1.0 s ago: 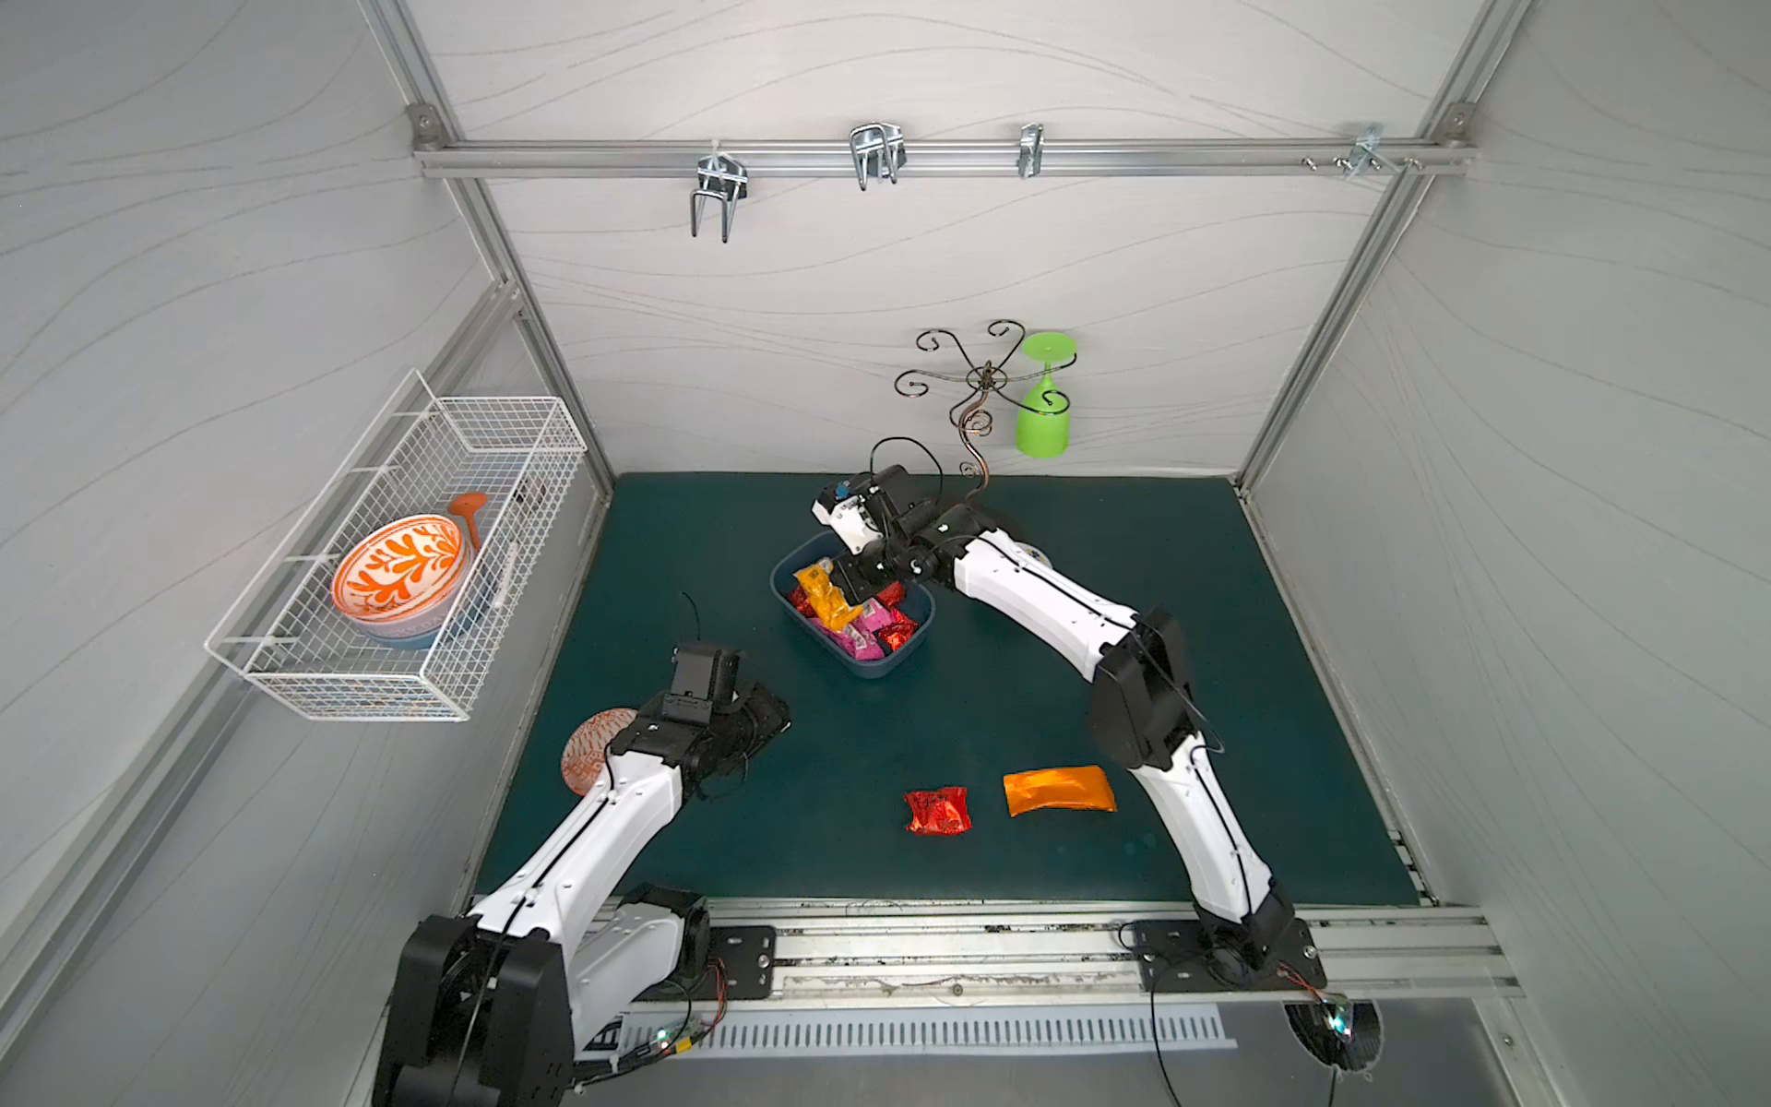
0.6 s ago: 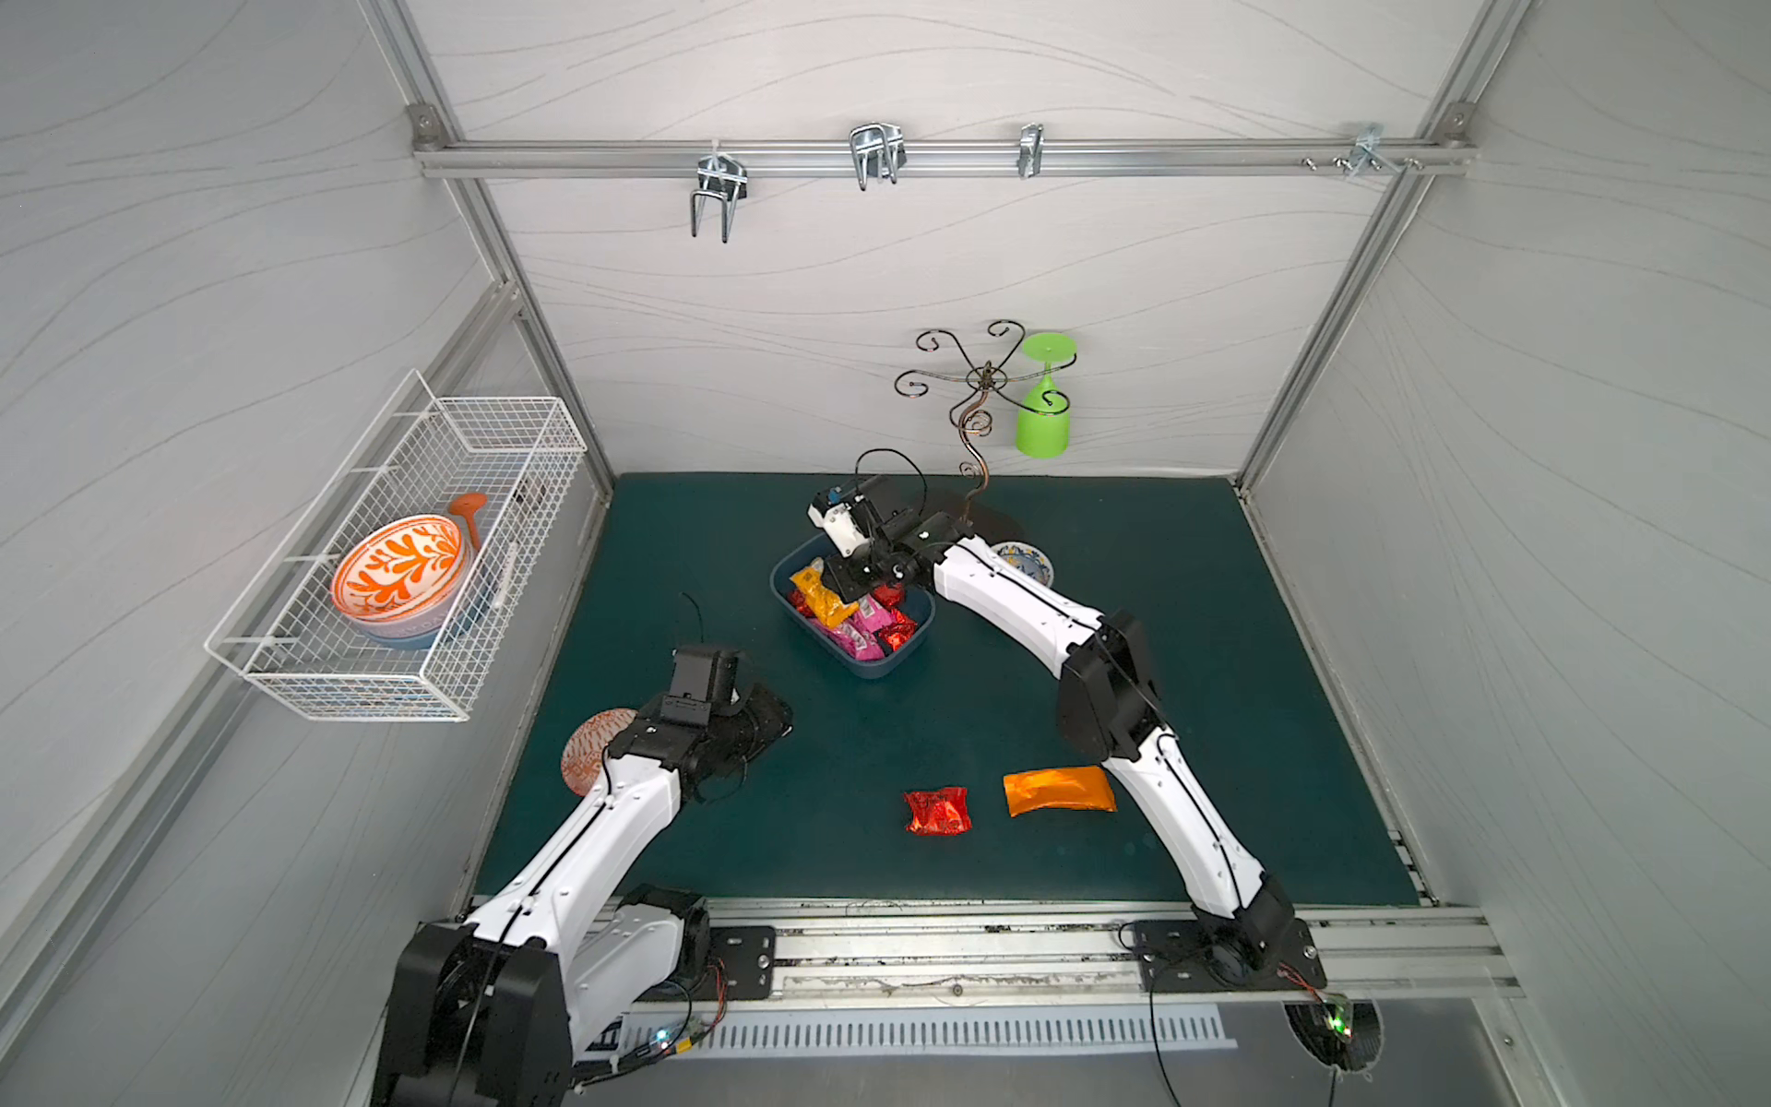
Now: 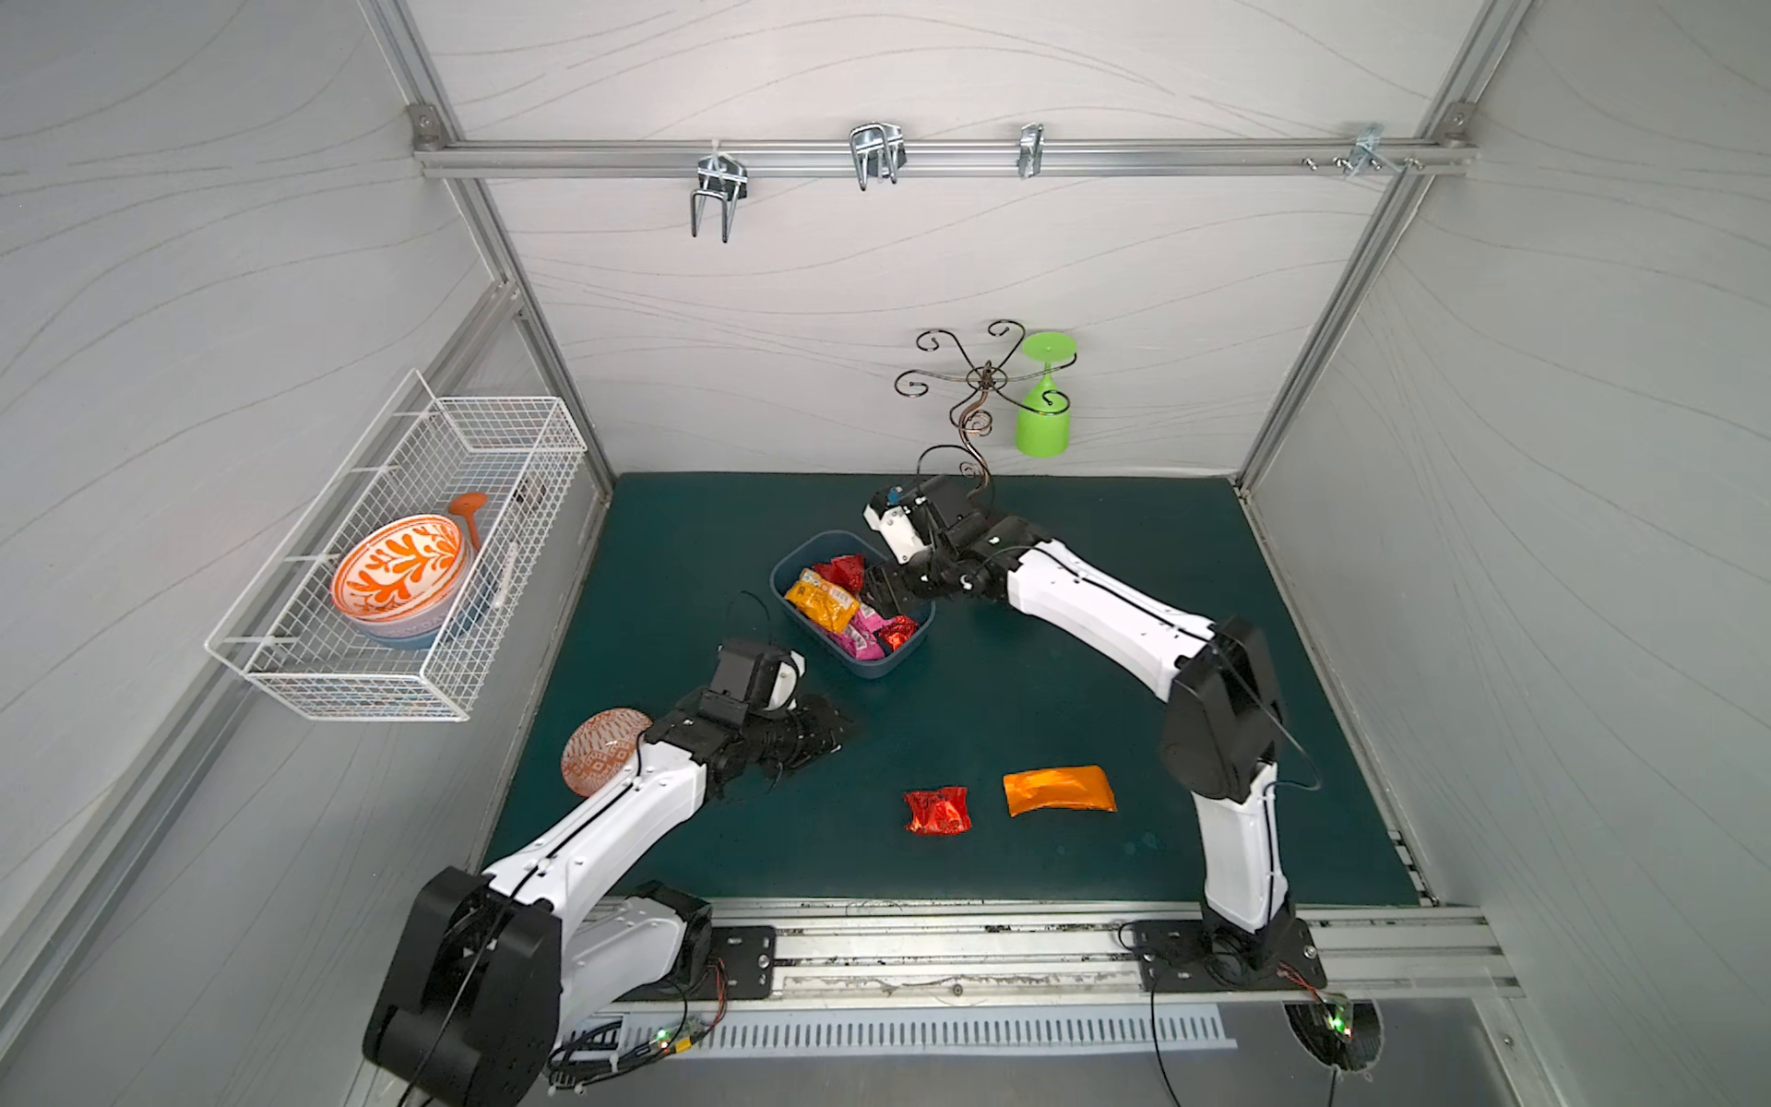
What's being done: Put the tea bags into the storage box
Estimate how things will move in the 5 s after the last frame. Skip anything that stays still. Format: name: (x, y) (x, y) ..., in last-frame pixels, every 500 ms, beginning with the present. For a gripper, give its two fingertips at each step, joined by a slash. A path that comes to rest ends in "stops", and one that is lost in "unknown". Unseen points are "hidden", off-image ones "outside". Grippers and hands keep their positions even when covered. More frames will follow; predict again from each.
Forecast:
red tea bag: (938, 811) (938, 811) (938, 811) (942, 813) (931, 755) (909, 666) (894, 601) hidden hidden (905, 606) (905, 606)
left gripper: (836, 747)/(847, 725) (867, 773)/(883, 751) (898, 803)/(917, 781) (908, 808)/(921, 794) (898, 755)/(907, 744) (883, 673)/(894, 662) (881, 610)/(895, 599) (902, 625)/(919, 614) (899, 625)/(921, 614) (864, 639)/(886, 631) (838, 719)/(858, 711)
right gripper: (877, 581)/(891, 601) (979, 624)/(988, 649) (1074, 667)/(1079, 695) (1088, 671)/(1094, 698) (1089, 670)/(1094, 697) (1086, 671)/(1092, 698) (1085, 673)/(1090, 700) (1085, 674)/(1090, 702) (1090, 695)/(1093, 722) (1092, 772)/(1095, 799) (1073, 770)/(1082, 787)

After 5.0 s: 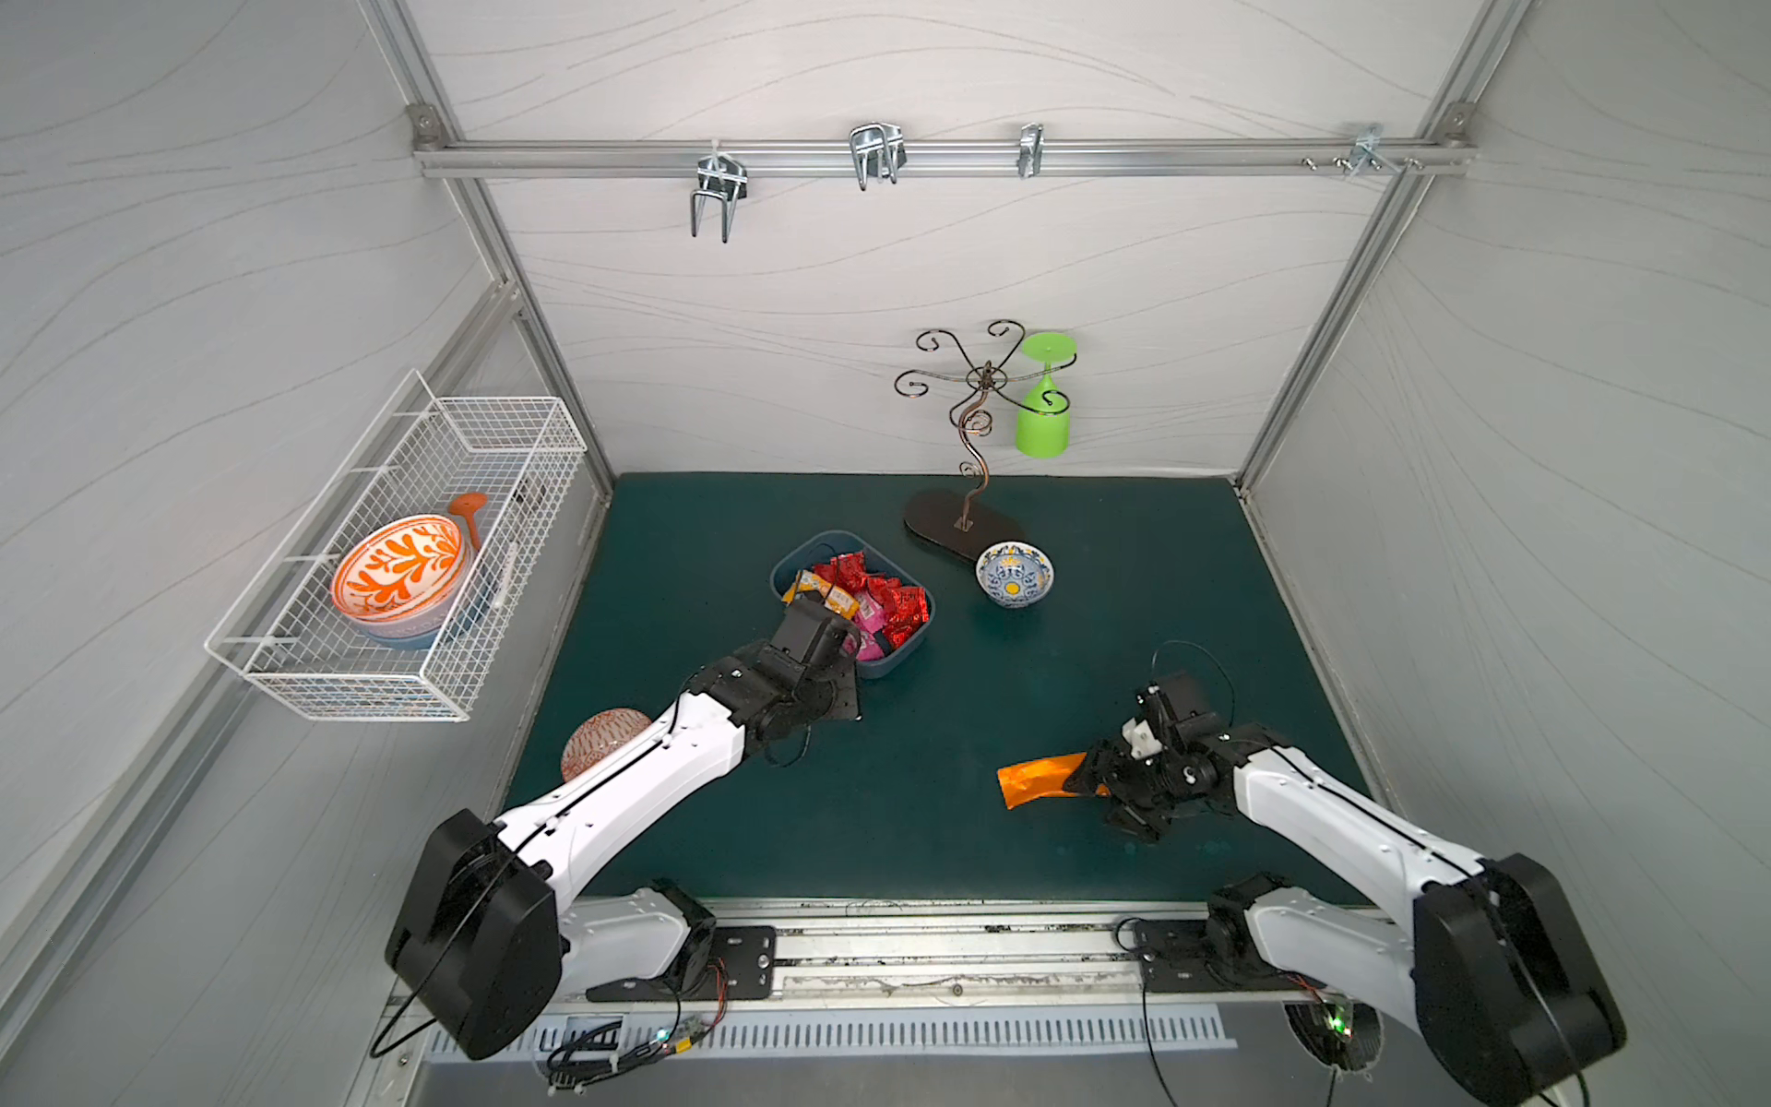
long orange tea bag: (1052, 778) (1047, 771) (1048, 769) (1015, 701) (899, 614) (841, 612) stops
left gripper: (838, 720)/(858, 711) (836, 713)/(856, 704) (829, 711)/(851, 701) (792, 713)/(807, 698) (783, 720)/(794, 703) (783, 722)/(794, 706) (783, 722)/(794, 706) (768, 695)/(780, 676) (741, 675)/(760, 664) (728, 663)/(752, 657) (735, 659)/(757, 654)
right gripper: (1074, 772)/(1082, 789) (1071, 744)/(1080, 759) (1071, 739)/(1079, 753) (1029, 666)/(1037, 680) (905, 576)/(913, 589) (841, 576)/(852, 592) (855, 587)/(869, 606) (875, 587)/(888, 609) (1024, 636)/(1036, 657) (1114, 660)/(1125, 680) (1113, 645)/(1121, 667)

